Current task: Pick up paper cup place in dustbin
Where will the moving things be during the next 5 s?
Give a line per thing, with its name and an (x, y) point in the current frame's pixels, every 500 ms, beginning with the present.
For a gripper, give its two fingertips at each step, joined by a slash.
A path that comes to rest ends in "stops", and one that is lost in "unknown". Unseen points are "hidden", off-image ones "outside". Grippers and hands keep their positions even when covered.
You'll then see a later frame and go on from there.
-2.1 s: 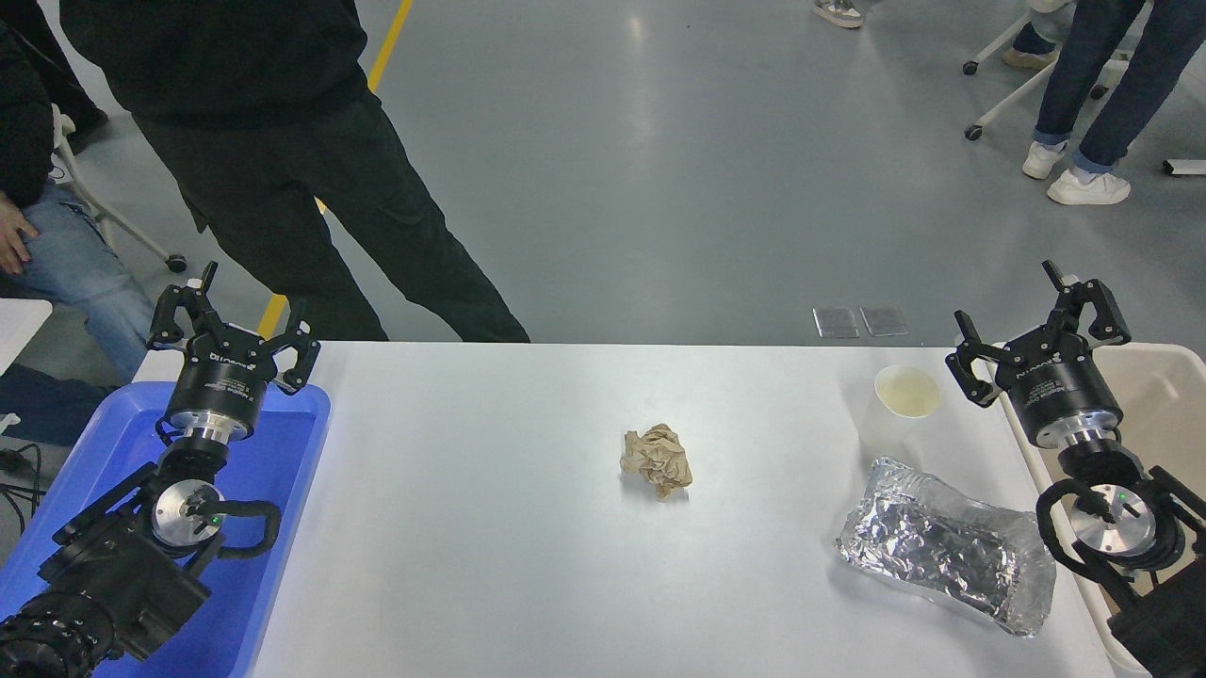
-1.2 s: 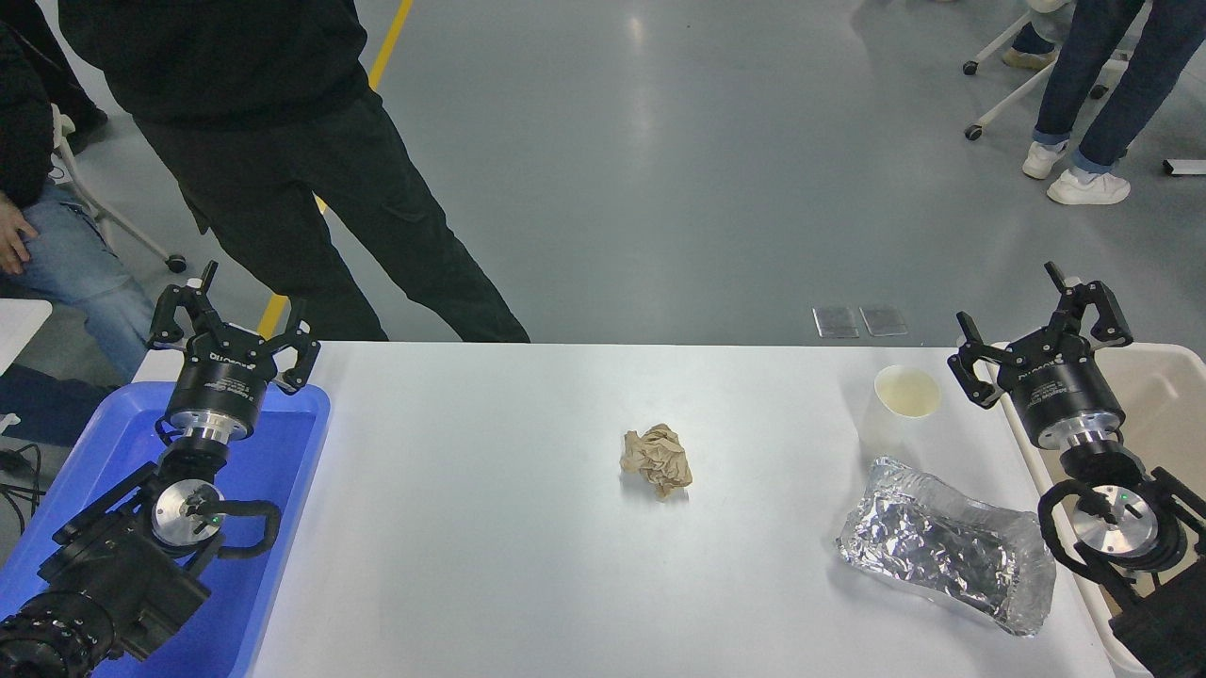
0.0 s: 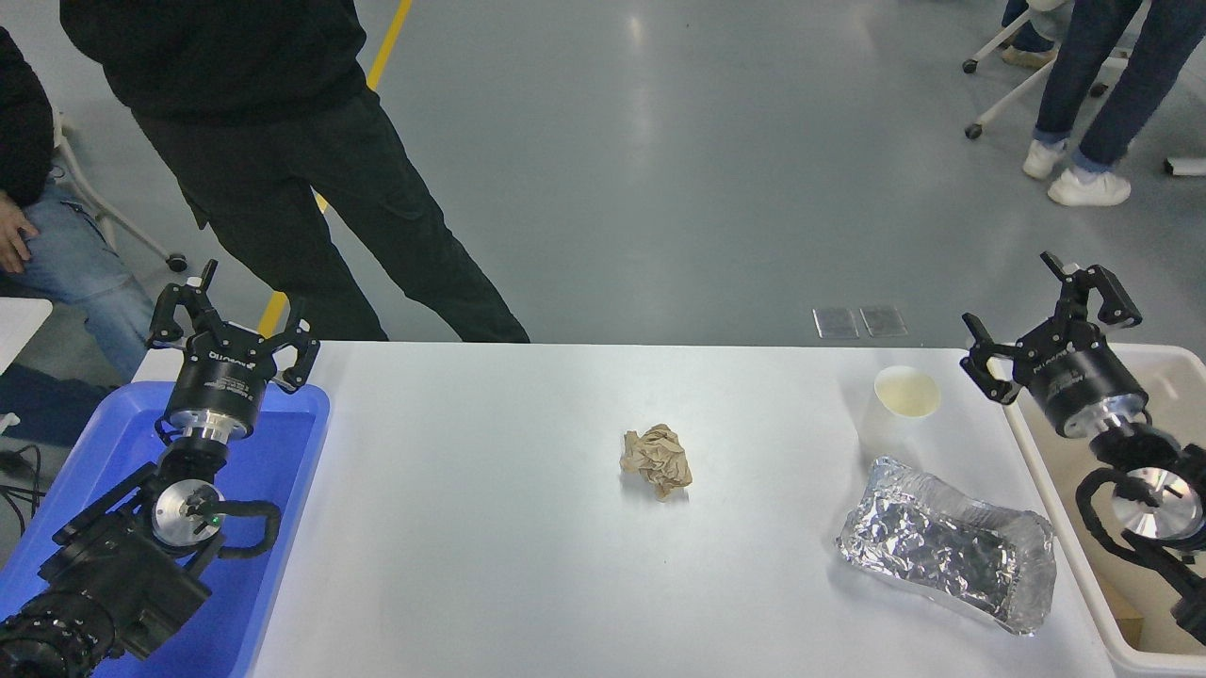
robot's right gripper: (1035, 257)/(964, 313) (958, 266)/(964, 339) (875, 229)/(938, 283) (855, 220)/(951, 228) (858, 209)/(960, 209) (863, 281)/(957, 286) (882, 318)/(963, 324) (908, 370)/(986, 376) (901, 385)/(973, 397) (923, 391)/(951, 398) (923, 426)/(923, 426)

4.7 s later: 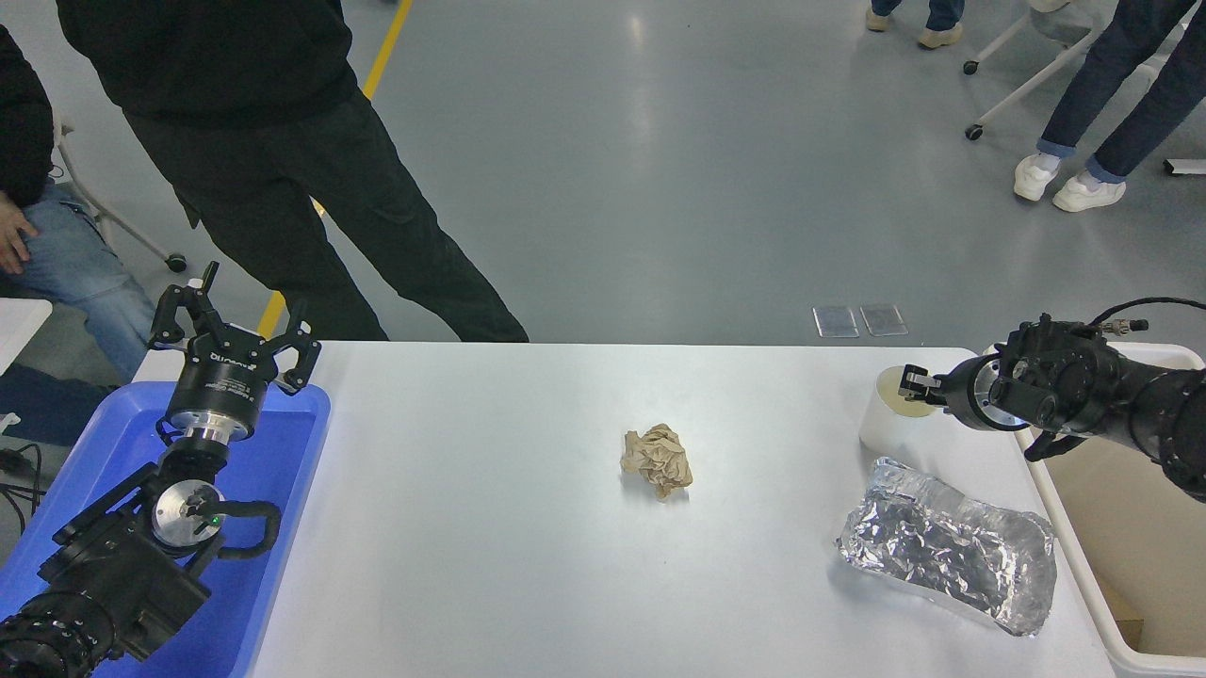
white paper cup: (899, 409) (897, 418) (906, 400) (917, 368) (936, 280) (1023, 257) (1162, 418) hidden hidden hidden (1200, 508)
robot's right gripper: (920, 399)/(941, 406) (927, 427)/(927, 427) (940, 415)/(940, 415) (962, 380)/(962, 380) (984, 275)/(984, 275) (1110, 270)/(1110, 270) outside outside outside outside outside

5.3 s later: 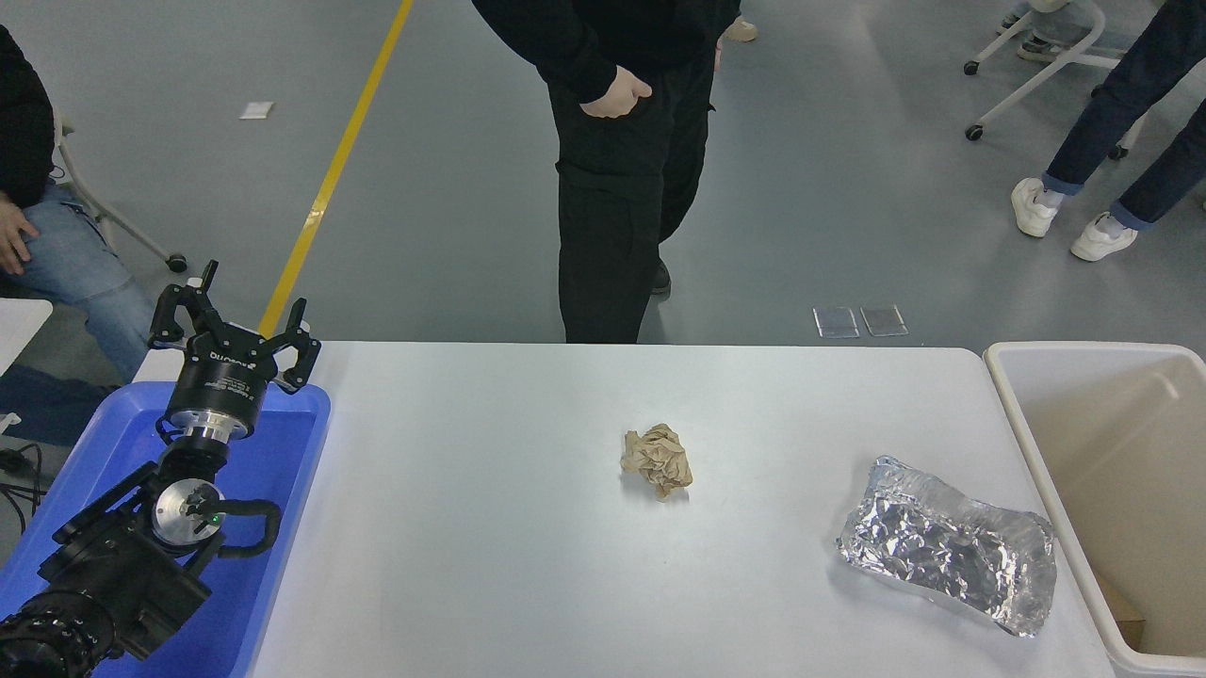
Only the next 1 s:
robot's right gripper: outside (1185, 447)/outside (1031, 416)/(1123, 459)

